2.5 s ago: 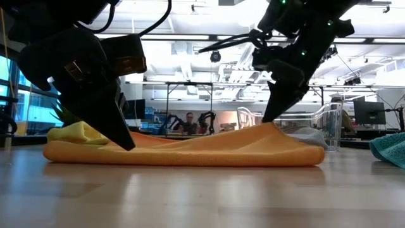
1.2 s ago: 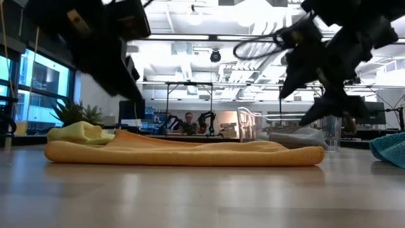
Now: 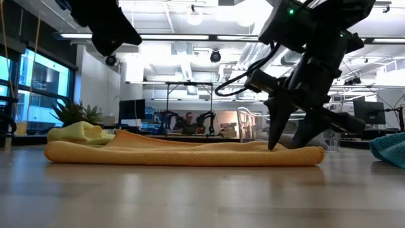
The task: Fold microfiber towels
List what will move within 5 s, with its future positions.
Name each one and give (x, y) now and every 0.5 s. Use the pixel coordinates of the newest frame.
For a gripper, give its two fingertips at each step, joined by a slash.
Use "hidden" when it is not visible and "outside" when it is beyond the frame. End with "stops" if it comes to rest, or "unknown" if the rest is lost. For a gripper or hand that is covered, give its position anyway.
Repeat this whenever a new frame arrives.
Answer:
orange microfiber towel: (184, 151) (225, 149) (267, 146) (283, 142) (258, 138) (242, 140) (236, 142) (234, 145) stops
robot's left gripper: (141, 43)/(141, 43) (148, 43)/(148, 43) (156, 26)/(156, 26) (161, 19)/(161, 19) (160, 21)/(160, 21) (160, 22)/(160, 22) (160, 22)/(160, 22) (160, 23)/(160, 23) (156, 29)/(156, 29) stops
robot's right gripper: (272, 159)/(287, 165) (277, 162)/(282, 164) (323, 148)/(323, 148) (321, 118)/(321, 118) (243, 111)/(243, 111) (204, 117)/(204, 117) (198, 115)/(200, 116) (196, 106)/(213, 119) (278, 122)/(297, 132) (277, 117)/(297, 136) (259, 136)/(286, 160)

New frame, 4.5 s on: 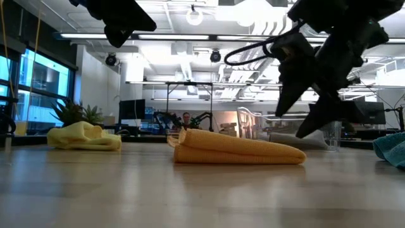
orange microfiber towel: (235, 148) (235, 148) (235, 148) (227, 148) (221, 147) (228, 144) (238, 126) (250, 86) (272, 82) (268, 96) (283, 120)
robot's left gripper: (156, 29)/(156, 29) (156, 31)/(156, 31) (156, 54)/(156, 54) (161, 43)/(161, 43) (160, 43)/(160, 43) (161, 36)/(161, 36) (158, 6)/(158, 6) outside outside stops
robot's right gripper: (277, 117)/(297, 136) (259, 136)/(286, 160) (250, 142)/(278, 166) (238, 145)/(266, 170) (250, 163)/(255, 167) (255, 153)/(255, 154) (249, 109)/(249, 109) (254, 55)/(254, 55) (276, 47)/(276, 47) (272, 71)/(272, 71) (286, 100)/(286, 100)

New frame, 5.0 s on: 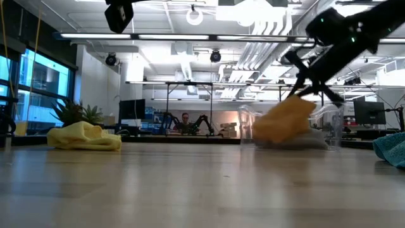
orange microfiber towel: (283, 120) (292, 124) (311, 125) stops
clear plastic bin: (292, 128) (301, 128) stops
gray microfiber towel: (293, 139) (301, 141) stops
robot's left gripper: outside outside outside outside outside (177, 15)/(177, 15) (174, 26)/(174, 26) (176, 41)/(176, 41) stops
robot's right gripper: (286, 100)/(286, 100) (296, 106)/(296, 106) (324, 113)/(324, 113) (321, 113)/(328, 115) (302, 75)/(316, 80) (286, 99)/(300, 101) (277, 119)/(291, 121) (279, 124)/(294, 126) (275, 134)/(290, 135) (278, 137)/(289, 138) (283, 138)/(284, 138)

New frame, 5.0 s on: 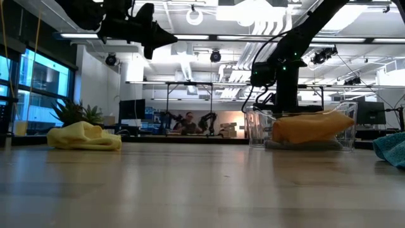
robot's right gripper: (283, 138)/(284, 138) (283, 135)/(283, 135) (283, 132)/(283, 132) (280, 133)/(294, 134) (280, 137)/(293, 138) (284, 139)/(290, 140) (288, 137)/(288, 137) (288, 123)/(288, 123) (288, 123)/(288, 123) (277, 120)/(277, 120) (276, 118)/(276, 118)

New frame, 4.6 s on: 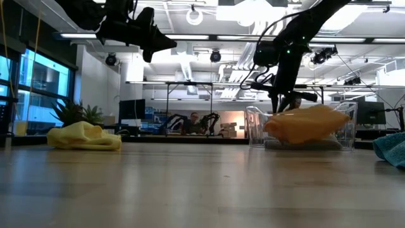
robot's right gripper: (275, 119)/(275, 119) (280, 119)/(280, 119) (276, 118)/(279, 119) (288, 97)/(301, 99) (316, 104)/(331, 104) (305, 116)/(319, 120) (286, 111)/(298, 117) (302, 117)/(316, 121) (312, 112)/(326, 116) (301, 97)/(313, 103) (321, 116)/(336, 119)

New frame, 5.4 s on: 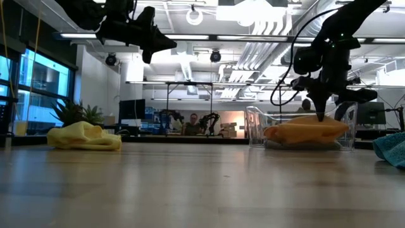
robot's left gripper: (175, 44)/(175, 44) (175, 44)/(175, 44) (175, 45)/(175, 45) (175, 47)/(175, 47) (175, 47)/(175, 47) (175, 47)/(175, 47) (175, 47)/(175, 47) (175, 47)/(175, 47) (175, 47)/(175, 47) (175, 47)/(175, 47) (170, 12)/(170, 12)
robot's right gripper: (321, 121)/(335, 124) (323, 119)/(325, 120) (312, 98)/(315, 99) (328, 111)/(337, 113) (324, 96)/(333, 98) (315, 107)/(316, 107) (335, 128)/(336, 128) (313, 106)/(313, 106) (320, 135)/(320, 135) (293, 99)/(293, 99) (248, 36)/(248, 36)

